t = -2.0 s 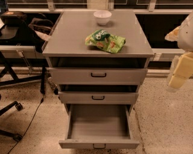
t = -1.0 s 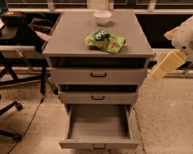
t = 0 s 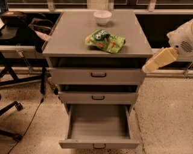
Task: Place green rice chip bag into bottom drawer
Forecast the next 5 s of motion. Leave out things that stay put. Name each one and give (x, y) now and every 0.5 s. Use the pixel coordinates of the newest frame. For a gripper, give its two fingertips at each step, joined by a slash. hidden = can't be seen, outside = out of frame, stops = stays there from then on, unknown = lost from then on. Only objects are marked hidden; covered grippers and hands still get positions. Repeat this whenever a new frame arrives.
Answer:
robot gripper with yellow fingers: (144, 70)/(145, 67) (142, 63)/(143, 60) (138, 57)/(139, 55) (129, 49)/(130, 47) (130, 49)/(131, 47) (126, 49)/(127, 46) (122, 50)/(123, 46) (116, 51)/(117, 45) (109, 51)/(111, 44) (110, 50)/(111, 44) (110, 49)/(111, 45)

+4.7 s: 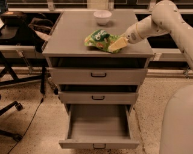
green rice chip bag: (104, 41) (104, 41) (104, 41) (106, 41) (111, 46) (115, 55) (117, 67) (116, 71) (116, 72) (115, 74) (114, 85)
robot gripper with yellow fingers: (110, 49)/(111, 44) (110, 49)/(111, 45) (110, 49)/(111, 45) (112, 49)/(113, 45) (118, 55)/(120, 49) (123, 65)/(125, 58) (124, 79)/(126, 71) (122, 82)/(123, 76) (121, 84)/(122, 78) (120, 85)/(121, 79) (119, 95)/(121, 90)

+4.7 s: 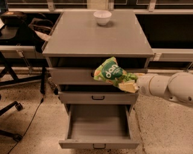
green rice chip bag: (115, 74) (114, 90) (114, 106) (115, 110) (115, 109) (114, 111) (112, 113) (110, 115) (105, 118) (105, 120) (104, 123)
robot gripper with yellow fingers: (119, 86)/(121, 80) (119, 100)/(120, 94) (118, 113)/(119, 109) (119, 117)/(120, 112) (119, 117)/(120, 112) (116, 119)/(118, 115) (114, 120)/(115, 117) (113, 123)/(114, 119) (109, 125)/(110, 122) (108, 127)/(110, 123) (107, 128)/(108, 125)

